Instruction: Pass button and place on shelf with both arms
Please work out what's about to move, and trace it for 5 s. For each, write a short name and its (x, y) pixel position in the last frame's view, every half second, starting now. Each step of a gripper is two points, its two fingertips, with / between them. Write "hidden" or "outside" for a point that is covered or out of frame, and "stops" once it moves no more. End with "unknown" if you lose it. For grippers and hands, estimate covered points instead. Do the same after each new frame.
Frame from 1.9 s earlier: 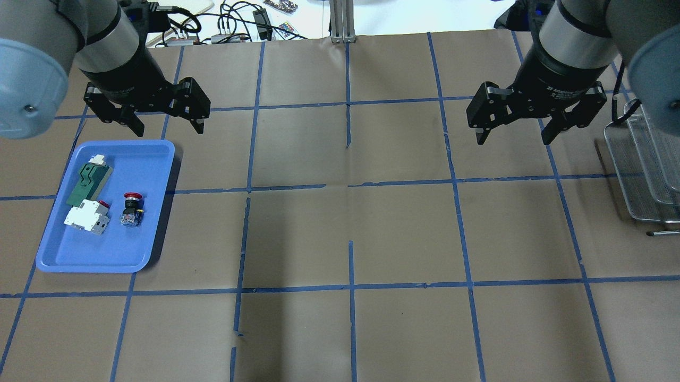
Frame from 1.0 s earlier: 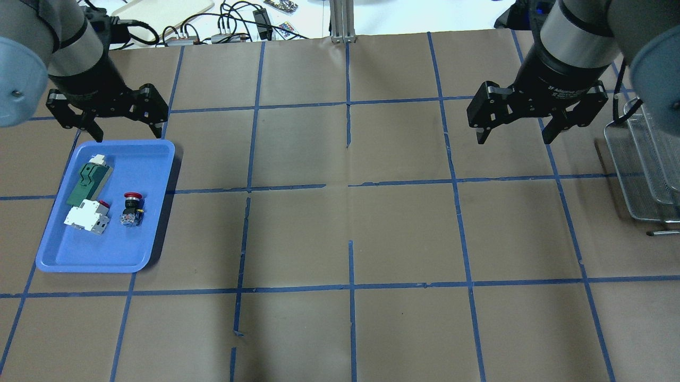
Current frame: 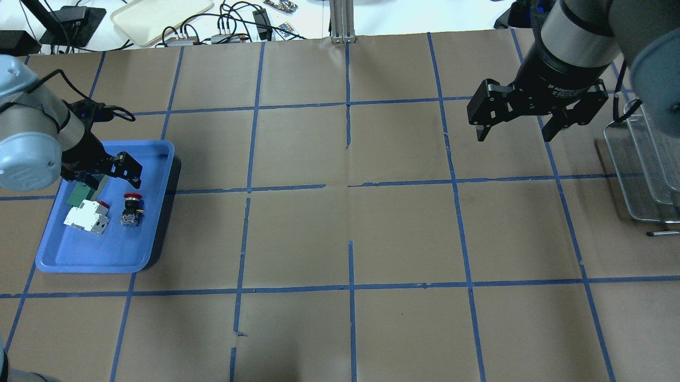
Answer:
red-capped push button: (132, 209) (132, 209) (130, 207) (127, 201) (195, 161) (268, 120) (336, 90) (389, 87) (408, 88) (419, 86) (423, 86)
robot's left gripper: (104, 204)/(141, 202) (116, 216)/(149, 214) (124, 215)/(139, 215) (120, 194)/(132, 200) (163, 150)/(169, 162) (258, 114)/(261, 129) (332, 84)/(336, 101) (381, 84)/(387, 102) (399, 84)/(405, 103) (410, 81)/(415, 100) (414, 82)/(420, 101)
robot's right gripper: (483, 130)/(544, 131) (485, 126)/(547, 128) (486, 127)/(547, 128) (486, 126)/(548, 127) (489, 125)/(550, 126) (514, 114)/(574, 123) (520, 107)/(574, 127) (487, 73)/(522, 117) (479, 43)/(497, 94) (456, 45)/(471, 96) (440, 39)/(452, 89)

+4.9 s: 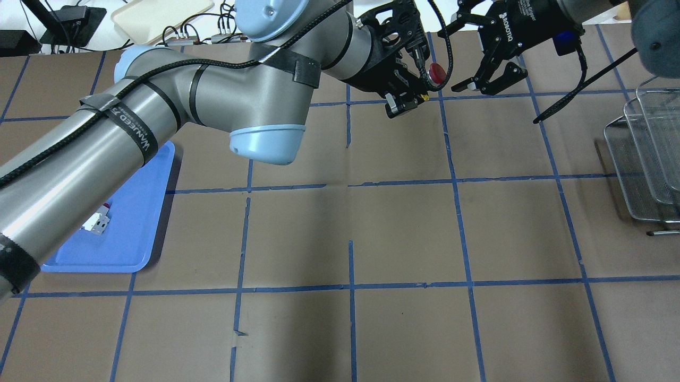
red-capped push button: (423, 86) (423, 86) (424, 87) (424, 87) (424, 87) (423, 85) (424, 84) (429, 84) (492, 92) (584, 101) hidden
robot's left gripper: (413, 82)/(419, 101) (414, 81)/(421, 100) (414, 82)/(421, 101) (414, 84)/(420, 103) (413, 83)/(420, 102) (413, 82)/(419, 101) (412, 79)/(418, 99) (401, 63)/(416, 107) (370, 73)/(387, 114) (289, 91)/(313, 121) (218, 117)/(246, 143)
robot's right gripper: (442, 39)/(454, 89) (434, 45)/(446, 93) (431, 53)/(443, 101) (431, 58)/(443, 104) (429, 61)/(440, 104) (427, 70)/(434, 98) (426, 74)/(430, 94) (429, 72)/(434, 92) (477, 74)/(486, 93) (582, 93)/(602, 104) outside

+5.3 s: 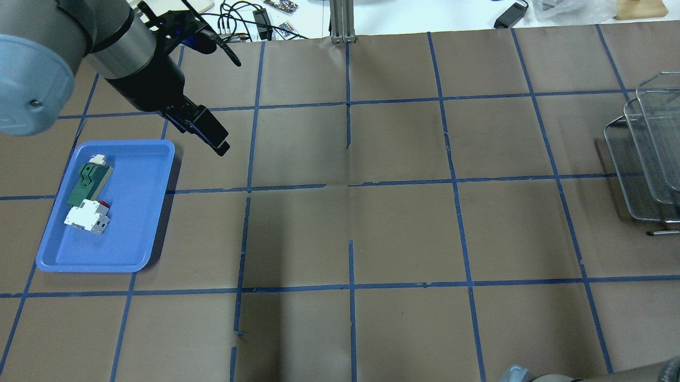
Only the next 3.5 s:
robot's left gripper: (191, 130)/(226, 151) (158, 134)/(208, 139) (152, 130)/(205, 123) stops
robot's right gripper: outside outside outside outside (676, 104)/outside (543, 135)/(602, 132) (509, 155)/(571, 152) (493, 168)/(554, 163)

